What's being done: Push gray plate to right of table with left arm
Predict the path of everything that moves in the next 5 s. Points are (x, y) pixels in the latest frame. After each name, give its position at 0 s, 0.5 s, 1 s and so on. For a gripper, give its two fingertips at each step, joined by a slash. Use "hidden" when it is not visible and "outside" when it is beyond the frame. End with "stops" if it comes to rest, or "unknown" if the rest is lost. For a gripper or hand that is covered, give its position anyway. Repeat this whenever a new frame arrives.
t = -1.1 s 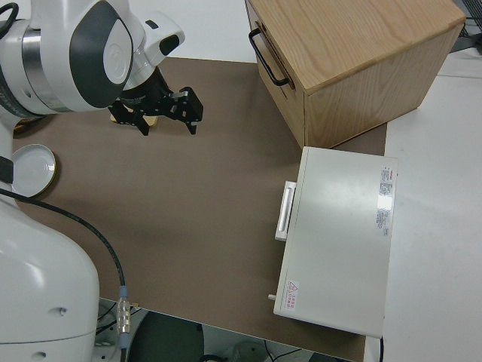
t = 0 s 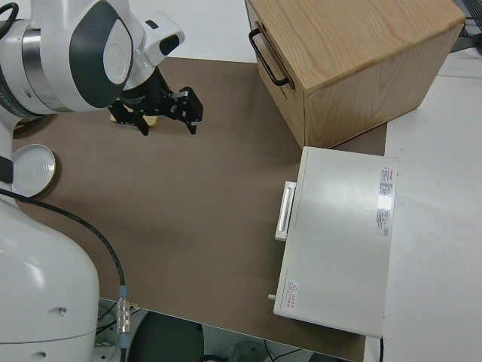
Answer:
gray plate: (29, 171) (29, 171) (29, 171) (29, 172) (26, 173) (24, 175) (23, 175) (23, 175) (60, 178) (99, 181) (122, 184)

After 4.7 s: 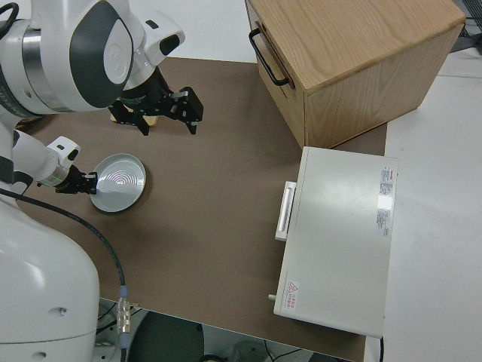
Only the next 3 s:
gray plate: (117, 183) (126, 184) (134, 186) (140, 187) stops
left gripper: (96, 190)/(95, 193) (105, 193)/(103, 196) (113, 195)/(111, 198) (119, 197)/(116, 200) (123, 195)/(109, 201) (126, 195)/(103, 202) outside

